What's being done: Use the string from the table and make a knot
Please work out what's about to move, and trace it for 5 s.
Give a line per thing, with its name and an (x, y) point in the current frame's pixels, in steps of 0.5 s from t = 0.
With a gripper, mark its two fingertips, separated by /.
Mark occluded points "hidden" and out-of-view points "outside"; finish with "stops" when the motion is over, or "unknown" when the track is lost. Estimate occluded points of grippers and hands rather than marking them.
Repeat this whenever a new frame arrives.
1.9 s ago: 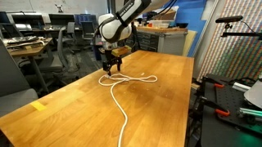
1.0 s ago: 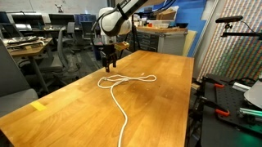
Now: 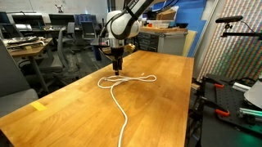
gripper: (120, 70)/(118, 75) (120, 72)/(118, 77) (120, 74)/(120, 77) (117, 78)/(117, 78) (121, 81)/(121, 81) (118, 80)/(121, 82) (95, 66)/(98, 73) (102, 66)/(104, 74) (111, 64)/(109, 72) (110, 72)/(108, 80) (103, 80)/(100, 85)

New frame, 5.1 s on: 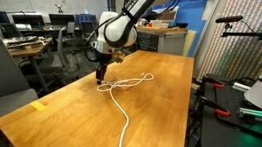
gripper: (102, 80)/(99, 84) (100, 79)/(98, 82) (105, 75)/(102, 81) (104, 76)/(101, 81) (103, 77)/(100, 83) (104, 78)/(103, 80) (104, 75)/(104, 76) (110, 69)/(107, 73) (123, 69)/(117, 75) (122, 73)/(115, 80) (116, 75)/(110, 81)

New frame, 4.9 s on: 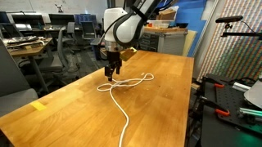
white cord: (121, 91) (121, 91) (120, 90) (107, 86) (96, 80) (104, 74) (123, 69) (134, 70) (136, 76) (136, 80) (136, 81)
gripper: (117, 74)/(111, 81) (111, 78)/(108, 81) (102, 74)/(101, 74) (82, 45)/(81, 45) (77, 0)/outside outside outside outside (141, 17)/(140, 17) (143, 32)/(141, 34) (145, 33)/(142, 37)

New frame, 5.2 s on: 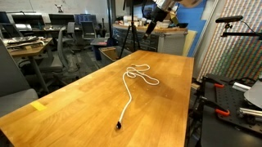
white cord: (136, 81) (136, 81) (136, 81) (136, 81) (136, 81) (136, 81) (136, 81) (136, 81) (135, 81) (133, 83) (127, 90)
gripper: (146, 35)/(144, 39) (160, 37)/(162, 43) (158, 42)/(162, 48) (153, 56)/(163, 63) (150, 54)/(161, 62) (137, 62)/(150, 70) (124, 80)/(139, 87) (119, 79)/(132, 86) (119, 84)/(128, 88) (120, 84)/(122, 84) (108, 82)/(109, 83)

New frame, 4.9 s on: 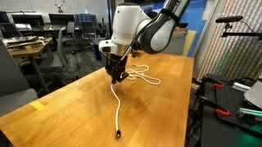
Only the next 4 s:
white cord: (131, 86) (113, 94) (85, 112) (77, 112) (85, 97) (93, 81) (104, 74) (117, 71) (130, 68)
gripper: (113, 83)/(114, 84) (96, 76)/(98, 77) outside outside outside outside outside (151, 15)/(151, 16) (162, 31)/(162, 33)

